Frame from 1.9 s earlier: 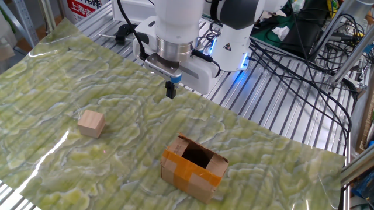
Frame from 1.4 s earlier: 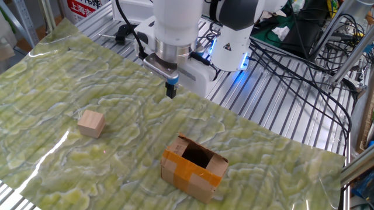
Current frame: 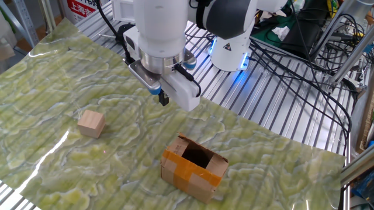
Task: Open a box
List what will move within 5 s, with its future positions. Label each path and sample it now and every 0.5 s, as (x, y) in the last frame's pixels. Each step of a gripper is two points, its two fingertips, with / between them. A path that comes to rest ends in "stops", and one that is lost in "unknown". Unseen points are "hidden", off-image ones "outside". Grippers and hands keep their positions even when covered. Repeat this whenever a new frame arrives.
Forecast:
gripper: (163, 103)/(163, 103) (164, 103)/(164, 103) (164, 103)/(164, 103) (164, 104)/(164, 104) (173, 119)/(173, 119) (184, 133)/(184, 133) (187, 143)/(187, 143) (191, 152)/(191, 152) (193, 152)/(193, 152) (199, 146)/(199, 146) (206, 139)/(206, 139)

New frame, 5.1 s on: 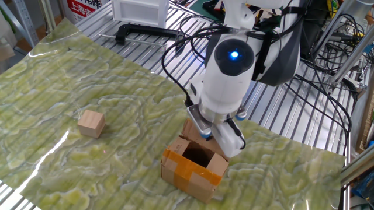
gripper: (207, 138)/(207, 138) (209, 136)/(209, 136) (207, 140)/(207, 140) (205, 144)/(205, 144) (206, 142)/(206, 142) (206, 142)/(206, 142) (201, 150)/(201, 150) (196, 160)/(196, 160) (193, 163)/(193, 163) (185, 170)/(185, 170) (181, 173)/(181, 173)

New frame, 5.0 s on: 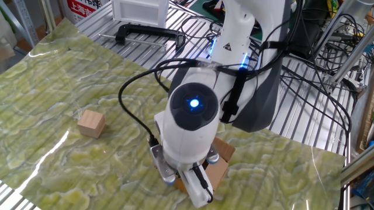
gripper: (180, 174)/(180, 174) (178, 177)/(178, 177) (173, 181)/(173, 181) (174, 183)/(174, 183) (176, 183)/(176, 183) (177, 183)/(177, 183) (177, 183)/(177, 183) (178, 183)/(178, 183) (177, 189)/(177, 189) (177, 193)/(177, 193) (178, 188)/(178, 188)

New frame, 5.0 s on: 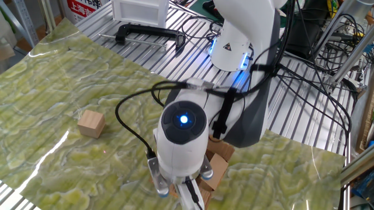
gripper: (178, 188)/(178, 188) (181, 179)/(181, 179) (190, 173)/(190, 173) (191, 172)/(191, 172) (188, 169)/(188, 169) (187, 164)/(187, 164) (179, 158)/(179, 158) (174, 149)/(174, 149) (165, 144)/(165, 144) (158, 145)/(158, 145) (161, 153)/(161, 153)

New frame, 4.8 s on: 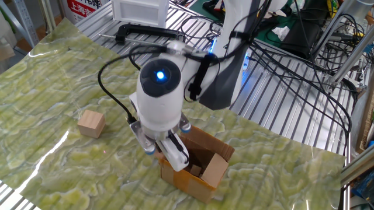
cardboard box with orange tape: (195, 164) (195, 165) (195, 165) (196, 165) (196, 165) (196, 165) (196, 165) (196, 165) (196, 164) (196, 164) (203, 162)
gripper: (160, 150)/(160, 150) (162, 154)/(162, 154) (163, 151)/(163, 151) (167, 151)/(167, 151) (175, 150)/(175, 150) (181, 150)/(181, 150) (192, 154)/(192, 154) (198, 158)/(198, 158) (203, 163)/(203, 163) (206, 166)/(206, 166) (209, 167)/(209, 167)

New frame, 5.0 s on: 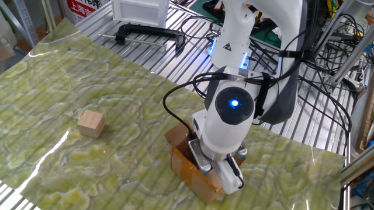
gripper: (209, 167)/(209, 167) (211, 167)/(211, 167) (213, 167)/(213, 167) (214, 167)/(214, 167) (214, 167)/(214, 167) (212, 166)/(212, 166) (212, 166)/(212, 166) (213, 167)/(213, 167) (224, 171)/(224, 171) (235, 177)/(235, 177) (237, 186)/(237, 186)

